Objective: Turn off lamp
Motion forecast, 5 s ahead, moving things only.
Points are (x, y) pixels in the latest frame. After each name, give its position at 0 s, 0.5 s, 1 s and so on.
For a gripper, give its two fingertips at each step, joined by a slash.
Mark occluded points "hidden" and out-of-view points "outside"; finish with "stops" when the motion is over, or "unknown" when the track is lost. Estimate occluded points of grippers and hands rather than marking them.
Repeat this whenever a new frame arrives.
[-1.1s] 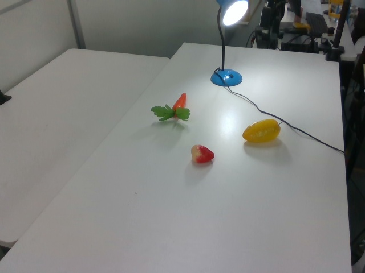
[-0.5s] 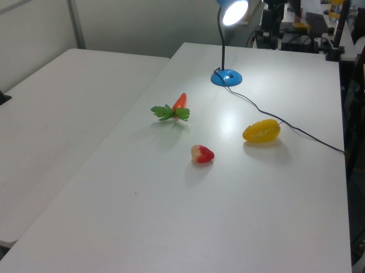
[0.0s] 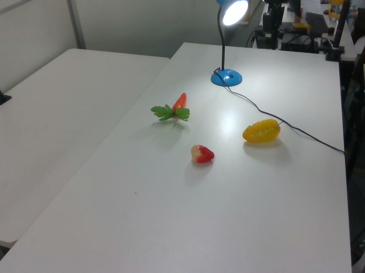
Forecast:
gripper: (273, 40)/(268, 44) (267, 41)/(267, 41) (260, 46)/(260, 46) (256, 57)/(256, 57) (249, 64)/(249, 64) (235, 66)/(235, 66) (232, 70)/(232, 70) (232, 73)/(232, 73) (233, 77)/(232, 77) (234, 78)/(234, 78) (241, 76)/(241, 76)

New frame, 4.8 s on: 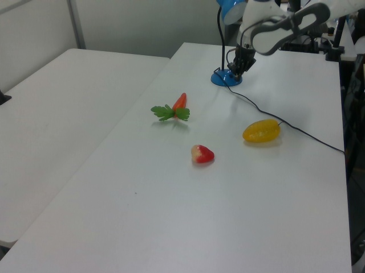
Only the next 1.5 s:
gripper: (237, 80)/(237, 80) (255, 65)/(255, 65) (276, 48)/(274, 50) (280, 39)/(273, 45)

